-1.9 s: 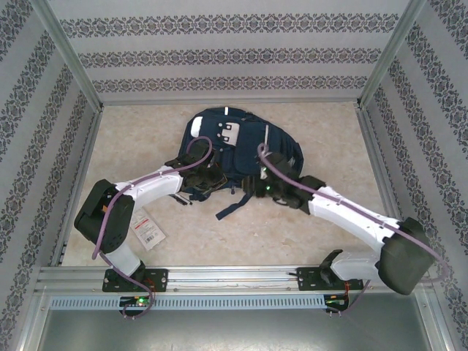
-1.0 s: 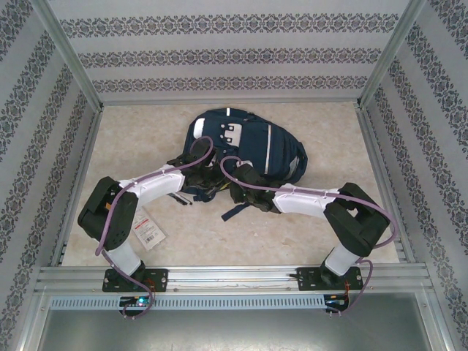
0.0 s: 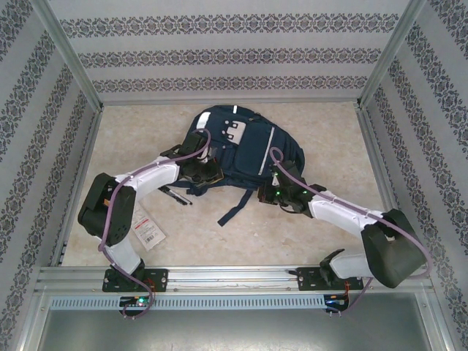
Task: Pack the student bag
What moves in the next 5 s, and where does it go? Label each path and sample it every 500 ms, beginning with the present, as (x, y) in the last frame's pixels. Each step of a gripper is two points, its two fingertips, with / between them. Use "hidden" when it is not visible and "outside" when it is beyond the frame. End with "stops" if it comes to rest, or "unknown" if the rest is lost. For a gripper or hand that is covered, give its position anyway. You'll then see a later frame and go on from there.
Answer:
navy blue backpack: (244, 148) (253, 150) (256, 150) (252, 152) (249, 152) (248, 152) (245, 155) (242, 157) (242, 160) (252, 157) (262, 154)
robot's left gripper: (220, 178)/(220, 178) (218, 173)/(218, 173) (207, 165)/(218, 159) (217, 190)/(228, 181) (218, 184)/(218, 184) (210, 170)/(210, 170) (193, 164)/(200, 158) (203, 193)/(213, 185) (205, 193)/(205, 193) (212, 184)/(212, 184) (199, 163)/(209, 158)
robot's right gripper: (260, 193)/(260, 193) (272, 201)/(272, 201) (265, 207)/(265, 207) (251, 208)/(251, 208) (248, 211)/(248, 211) (265, 206)/(265, 206) (239, 206)/(239, 206) (217, 200)/(217, 200) (222, 208)/(222, 208) (256, 202)/(256, 202) (251, 205)/(251, 205)

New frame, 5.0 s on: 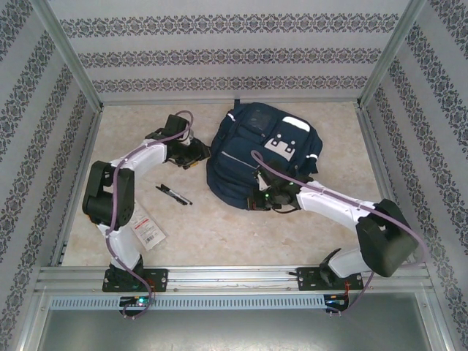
robot's left gripper: (199, 163)/(208, 158) (204, 190)/(217, 182) (209, 187)/(209, 187) (208, 178)/(208, 178) (211, 176)/(211, 176) (208, 178)/(215, 176) (195, 178)/(207, 176) (205, 194)/(215, 193) (238, 220)/(247, 222) (232, 218)/(243, 223) (244, 170)/(252, 194)
robot's right gripper: (251, 205)/(251, 205) (227, 204)/(227, 204) (226, 209)/(226, 209) (265, 204)/(265, 204) (289, 191)/(290, 191) (294, 192)/(305, 196) (286, 197)/(298, 199) (266, 211)/(291, 204) (289, 200)/(313, 203) (290, 198)/(304, 203) (299, 199)/(314, 206)

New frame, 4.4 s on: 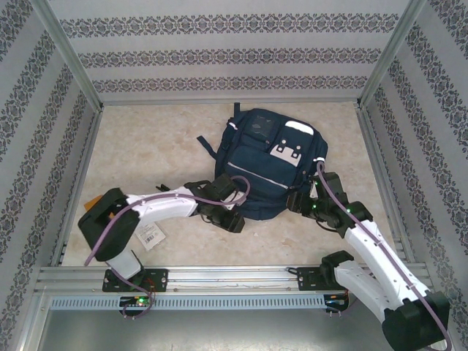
navy blue backpack: (269, 160) (269, 159) (270, 158) (270, 157) (262, 157) (258, 162) (257, 165) stops
robot's left gripper: (232, 225)/(241, 229) (240, 166)/(254, 187) (253, 171)/(253, 192) (252, 181)/(252, 181) (243, 161)/(244, 161) (242, 169)/(242, 169) (244, 171)/(244, 171) stops
robot's right gripper: (291, 202)/(303, 206) (297, 197)/(312, 204) (300, 202)/(315, 209) (297, 204)/(312, 211) (295, 194)/(314, 199) (301, 181)/(310, 181) (292, 182)/(299, 181) (295, 184)/(295, 184) (283, 197)/(283, 197) (299, 177)/(308, 181) (290, 183)/(296, 186)

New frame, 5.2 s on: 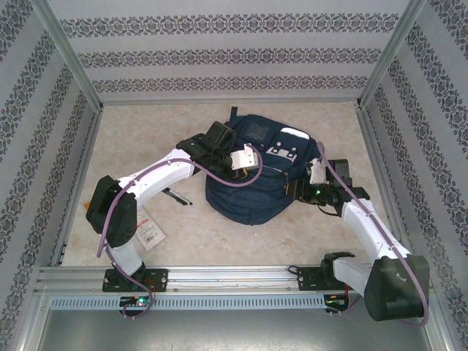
robot's left gripper: (246, 173)/(246, 173) (244, 173)/(244, 173) (245, 173)/(245, 173) (244, 171)/(244, 171) (243, 170)/(243, 171) (242, 170)/(242, 171) (243, 172)/(243, 172) (243, 175)/(244, 176) (244, 177)/(244, 177) (236, 175)/(242, 182) (242, 193)/(253, 202)
robot's right gripper: (287, 190)/(293, 192) (277, 190)/(284, 189) (274, 189)/(282, 187) (273, 188)/(275, 188) (273, 191)/(273, 191) (244, 200)/(249, 200) (249, 204)/(257, 195) (269, 187)/(278, 171) (258, 179)/(260, 172) (259, 176)/(259, 176) (254, 177)/(254, 177)

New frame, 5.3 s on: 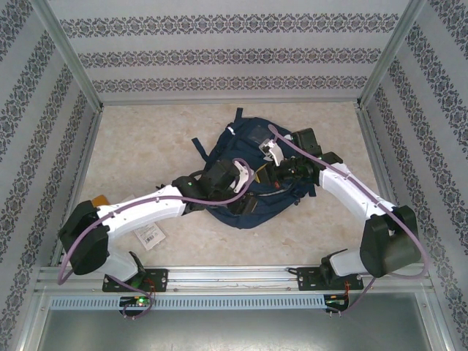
navy blue backpack: (260, 171) (260, 171) (263, 176) (266, 180) (267, 182) (266, 185) (267, 188) (270, 190) (272, 193) (273, 192) (276, 188)
robot's left gripper: (242, 196)/(253, 204) (243, 200)/(243, 200) (220, 198)/(220, 198) (239, 209)/(240, 209) (235, 210)/(235, 210) (212, 192)/(212, 192) (227, 204)/(227, 204) (237, 206)/(237, 206) (227, 194)/(228, 194) (235, 173)/(235, 173) (201, 159)/(211, 160)
robot's right gripper: (254, 176)/(254, 176) (256, 177)/(256, 177) (263, 184)/(266, 180) (255, 190)/(259, 176) (250, 196)/(251, 194) (253, 190)/(253, 190) (256, 204)/(255, 191) (250, 205)/(254, 194) (254, 198)/(254, 198) (256, 199)/(256, 199) (248, 190)/(252, 181)

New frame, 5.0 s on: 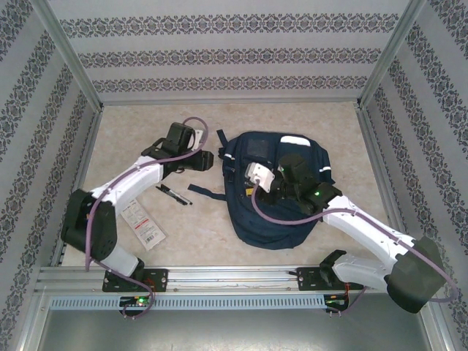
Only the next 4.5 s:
orange wallet: hidden (100, 211) (100, 211) (105, 208) (107, 207) (147, 187) (176, 181) (182, 189) (179, 198) (182, 207)
robot's left gripper: (201, 159)/(211, 160) (144, 181)/(161, 176) (90, 208)/(113, 190) (98, 215)/(115, 200) (108, 207)/(111, 203) (145, 181)/(146, 179) (192, 185)/(193, 184) (190, 188)/(193, 184) (179, 202)/(190, 190) (181, 206)/(184, 203)
robot's right gripper: (248, 190)/(252, 180) (243, 180)/(261, 167) (229, 211)/(247, 202) (233, 212)/(254, 204) (230, 208)/(251, 201) (224, 203)/(245, 196) (187, 204)/(208, 190) (194, 201)/(198, 197) (202, 208)/(202, 208) (192, 222)/(193, 216)

